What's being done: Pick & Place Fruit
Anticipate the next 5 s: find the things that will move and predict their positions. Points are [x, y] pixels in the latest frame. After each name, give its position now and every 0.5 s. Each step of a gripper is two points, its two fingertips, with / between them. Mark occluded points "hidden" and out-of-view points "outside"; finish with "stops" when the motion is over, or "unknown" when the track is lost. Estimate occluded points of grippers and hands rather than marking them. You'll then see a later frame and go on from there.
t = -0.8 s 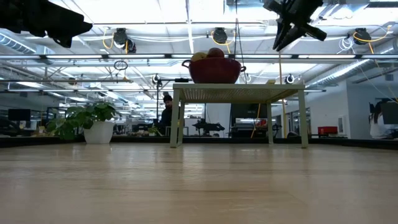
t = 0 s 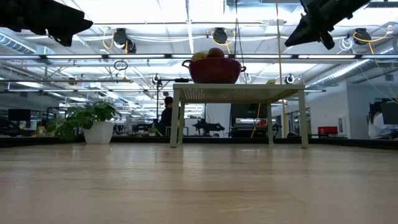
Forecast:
robot's left gripper: [92, 24]/[83, 16] [93, 15]/[84, 6] [95, 14]/[89, 5] [96, 14]/[90, 5] [95, 14]/[90, 6] [87, 22]/[80, 15] [88, 30]/[81, 24] [87, 38]/[80, 33] stops
robot's right gripper: [286, 41]/[286, 41] [291, 41]/[291, 41] [295, 48]/[295, 48] [307, 41]/[307, 41] [305, 49]/[305, 49] [306, 56]/[306, 56] [303, 62]/[303, 62] [303, 68]/[303, 68] stops

